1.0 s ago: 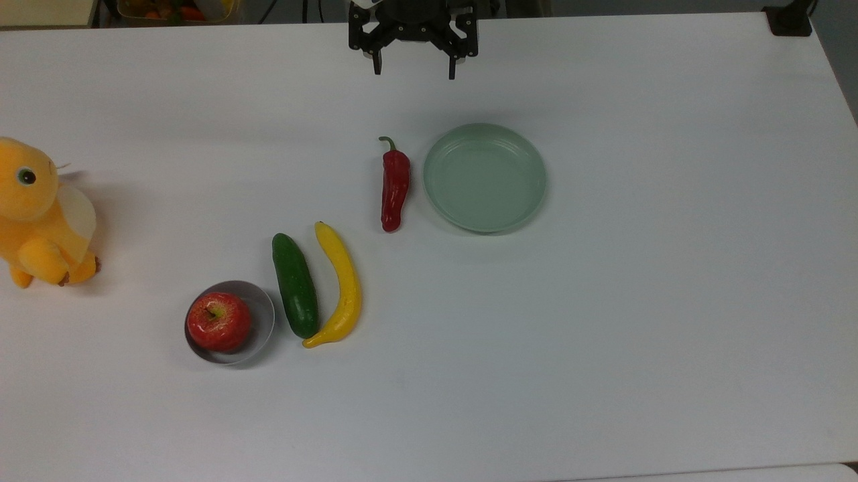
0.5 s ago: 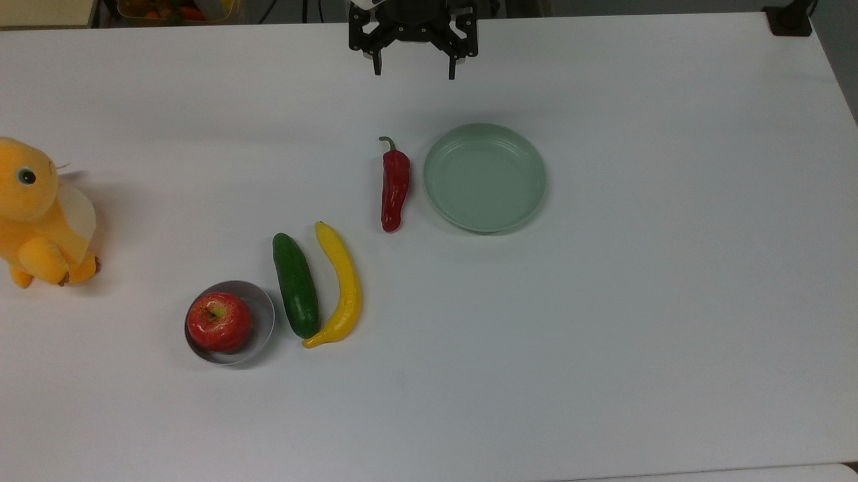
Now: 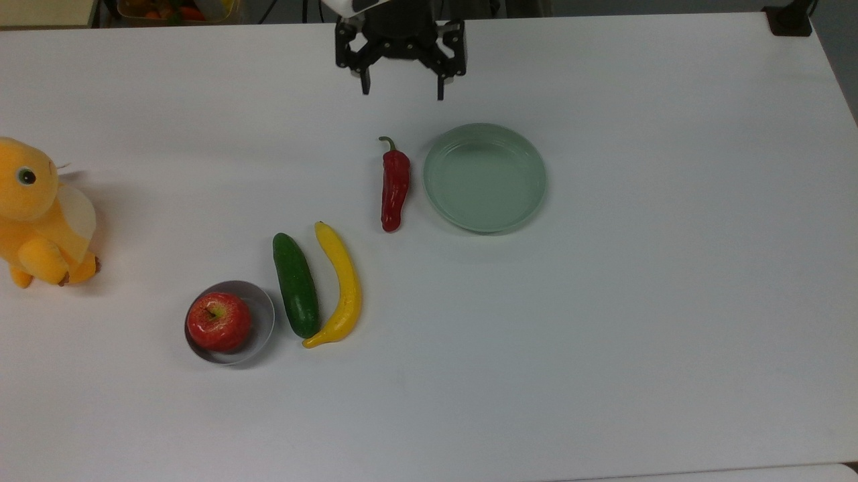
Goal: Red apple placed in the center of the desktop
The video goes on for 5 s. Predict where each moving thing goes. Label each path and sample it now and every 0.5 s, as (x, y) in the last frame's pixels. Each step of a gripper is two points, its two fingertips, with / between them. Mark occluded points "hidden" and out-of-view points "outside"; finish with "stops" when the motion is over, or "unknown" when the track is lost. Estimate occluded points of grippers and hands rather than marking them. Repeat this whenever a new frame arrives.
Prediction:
red apple: (220, 323) (220, 323) (220, 323) (220, 323) (220, 323) (220, 323) (220, 323) (220, 323) (216, 317) (200, 293) (223, 237)
gripper: (370, 89)/(438, 94) (332, 133)/(400, 142) (272, 179)/(339, 195) (211, 242)/(275, 264) (185, 267)/(247, 292) (183, 285)/(243, 309) (185, 300)/(245, 323) (193, 311)/(239, 329) (195, 314)/(237, 330) (173, 301)/(216, 321) (186, 218)/(229, 239)

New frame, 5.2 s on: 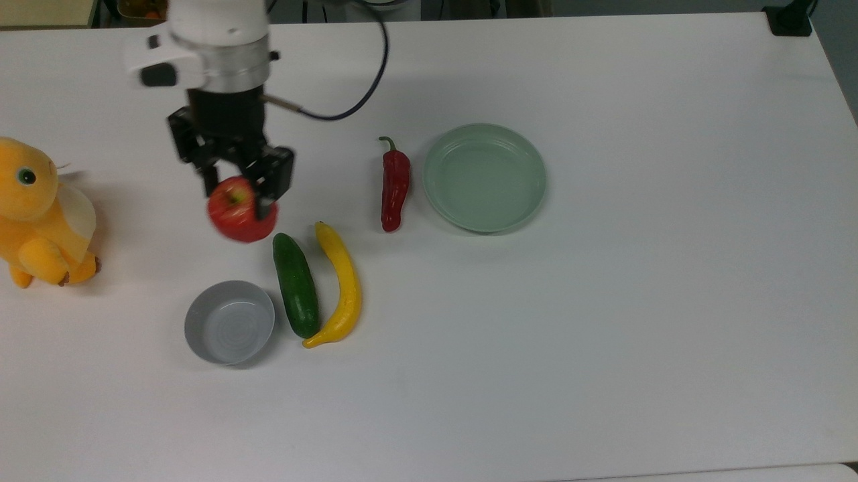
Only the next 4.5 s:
red apple: (243, 209) (323, 178) (341, 174) (342, 178) (340, 185) (338, 189) (338, 191) (339, 182) stops
gripper: (214, 196)/(258, 215) (299, 169)/(341, 181) (319, 169)/(360, 178) (319, 173)/(360, 181) (317, 181)/(358, 188) (316, 182)/(356, 190) (316, 187)/(356, 194) (307, 183)/(364, 193) (302, 178)/(362, 191) (291, 133)/(353, 153)

